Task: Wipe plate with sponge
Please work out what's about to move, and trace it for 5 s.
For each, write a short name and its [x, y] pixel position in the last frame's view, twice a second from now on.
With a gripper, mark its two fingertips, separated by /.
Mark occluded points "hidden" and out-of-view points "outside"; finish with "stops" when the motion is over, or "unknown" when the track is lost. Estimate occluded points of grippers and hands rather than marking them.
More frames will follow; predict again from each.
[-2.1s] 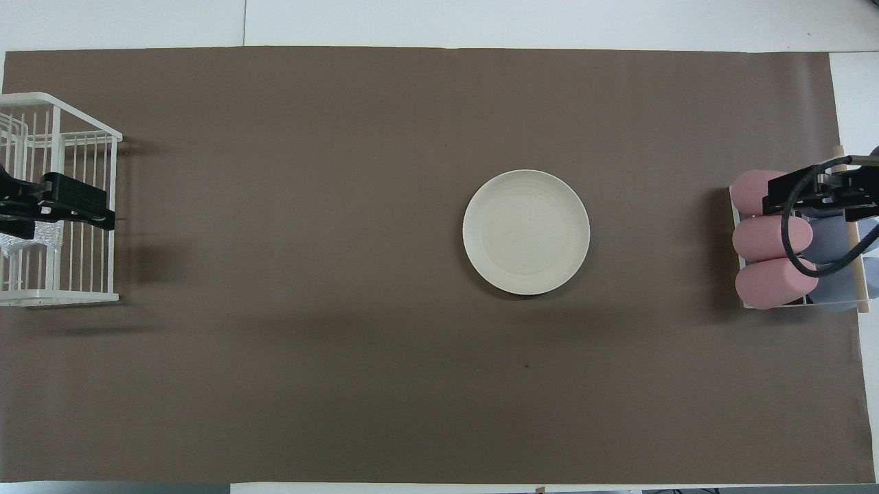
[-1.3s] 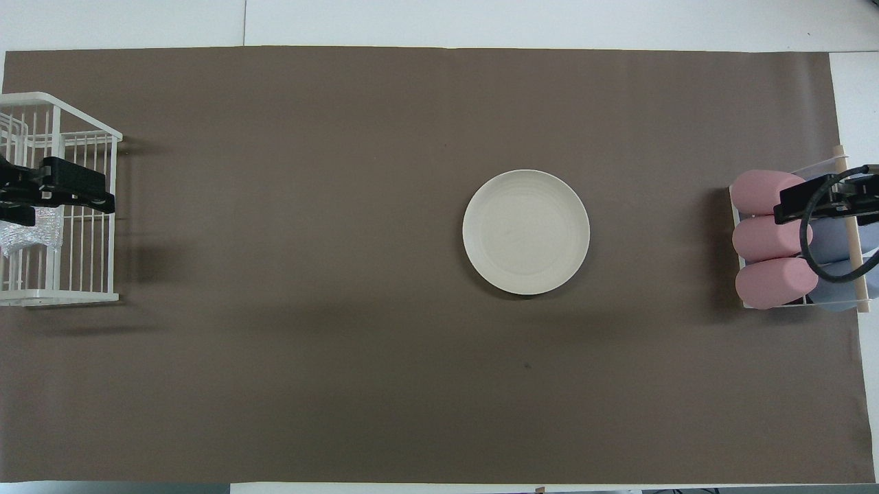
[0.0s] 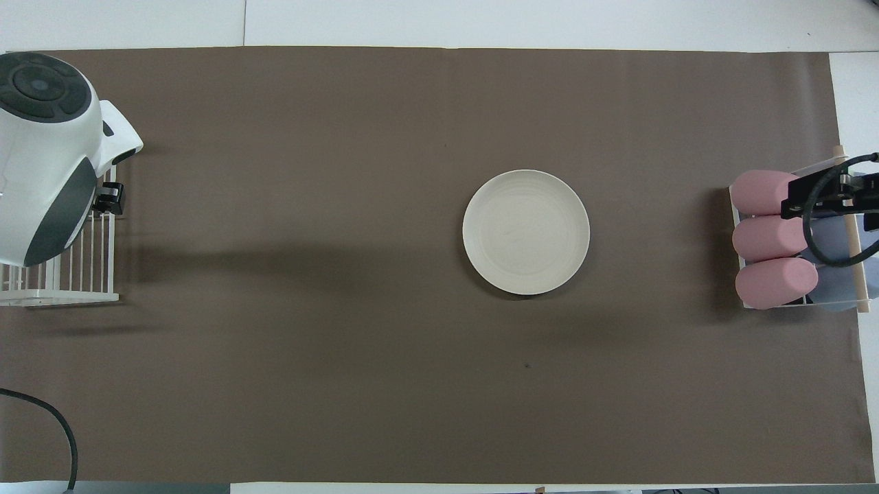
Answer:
silver mesh sponge: hidden [29, 231] [29, 231] [29, 230] [34, 228] [81, 231] [142, 239] [244, 274] [308, 317] [336, 339] [350, 350]
robot's left gripper: [87, 209]/[10, 193] [91, 210]/[21, 188] [80, 214]/[6, 200] [62, 212]/[22, 205] [42, 206]/[38, 205] [75, 204]/[71, 205] [138, 216]/[135, 218] [224, 246]/[224, 248] [287, 289]/[286, 290] [325, 320]/[325, 320] [330, 327]/[330, 327]
robot's right gripper: [867, 223]/[788, 208] [858, 232]/[782, 201] [790, 247]/[729, 194] [682, 277]/[645, 206] [638, 295]/[616, 218] [627, 301]/[606, 224] [600, 301]/[591, 222] [592, 304]/[582, 226] [505, 340]/[498, 260] [409, 394]/[414, 314] [377, 416]/[379, 340]

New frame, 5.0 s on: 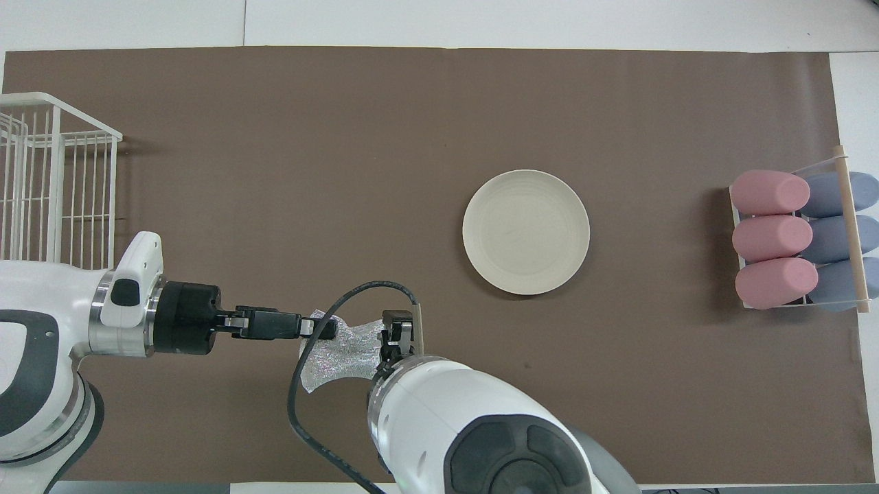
silver mesh sponge: [352, 351] [345, 357] [343, 358] [356, 348] [448, 268] [495, 248] [511, 243] [526, 242] [482, 252] [460, 247] [438, 235]
robot's left gripper: [330, 328]/[330, 328] [329, 332]/[328, 332] [330, 335]/[329, 335] [327, 335]/[326, 335] [314, 327]/[311, 330] [314, 305]/[291, 314] [316, 305]/[276, 314] [299, 309]/[251, 320] [291, 304]/[244, 318] [286, 300]/[240, 316] [285, 291]/[240, 310]
robot's right gripper: [376, 416]/[377, 340] [359, 401]/[361, 328] [357, 371]/[357, 351] [363, 359]/[363, 352] [471, 270]/[470, 263] [509, 247]/[507, 242] [520, 243]/[518, 239] [548, 233]/[546, 229] [478, 254]/[476, 250] [474, 250]/[473, 245] [419, 248]/[418, 243]

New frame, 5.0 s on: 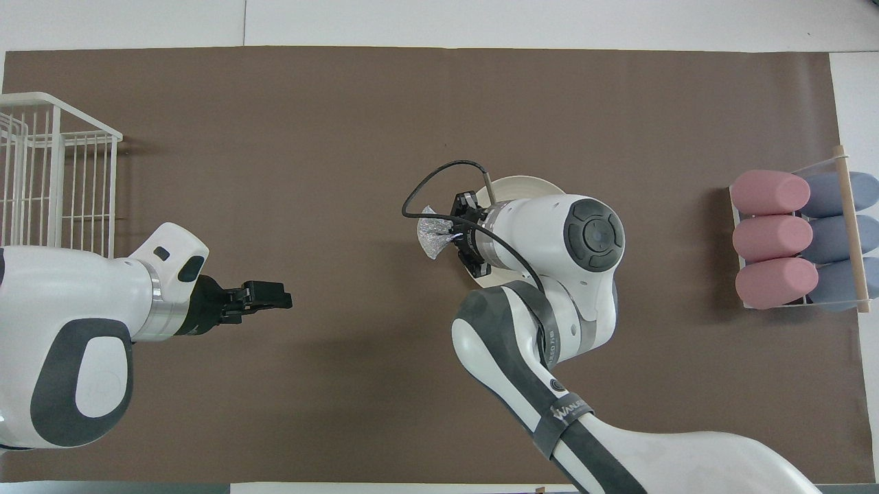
silver mesh sponge: [441, 233] [372, 270] [355, 284] [348, 280] [350, 278] [357, 274] [366, 266] [339, 261] [268, 274] [205, 280] hidden
robot's left gripper: [285, 293]/[240, 311] [281, 255]/[253, 284] [298, 257]/[270, 280] [352, 259]/[325, 280] [352, 263]/[335, 276] [349, 268]/[347, 271] [348, 265]/[346, 267] [317, 259]/[315, 261] [256, 272]/[253, 274] [176, 270]/[172, 271] [65, 243]/[59, 244]
robot's right gripper: [422, 246]/[421, 241] [376, 286]/[374, 281] [377, 283]/[376, 278] [370, 273]/[369, 268] [373, 271]/[372, 265] [375, 268]/[373, 263] [406, 257]/[397, 214] [486, 221]/[458, 169] [660, 207]/[606, 178] [793, 213]/[731, 205] [795, 212]/[734, 205]

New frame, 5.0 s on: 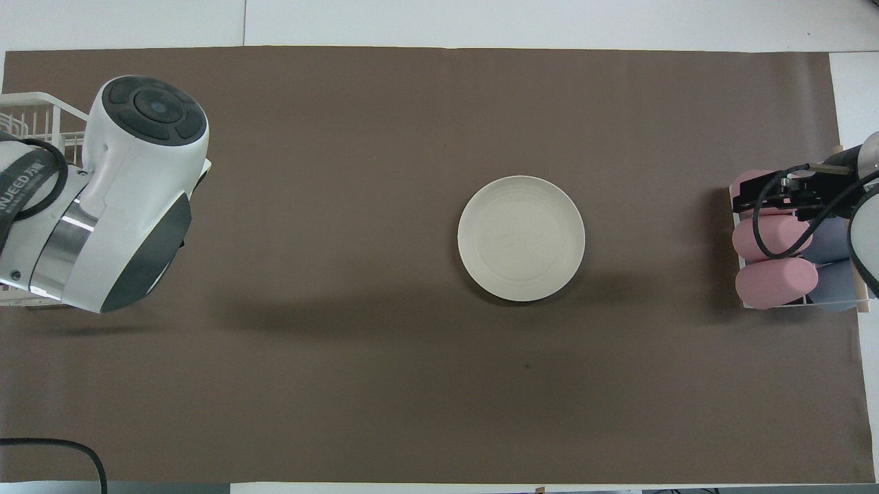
robot's left gripper: [69, 246]/[63, 246] [21, 188]/[16, 187] [30, 192]/[26, 191] [36, 198]/[31, 198] [68, 201]/[12, 194] [85, 198]/[14, 199] [73, 201]/outside [94, 211]/[20, 244] [119, 213]/[41, 240] [127, 231]/[49, 245] [131, 231]/[54, 236]

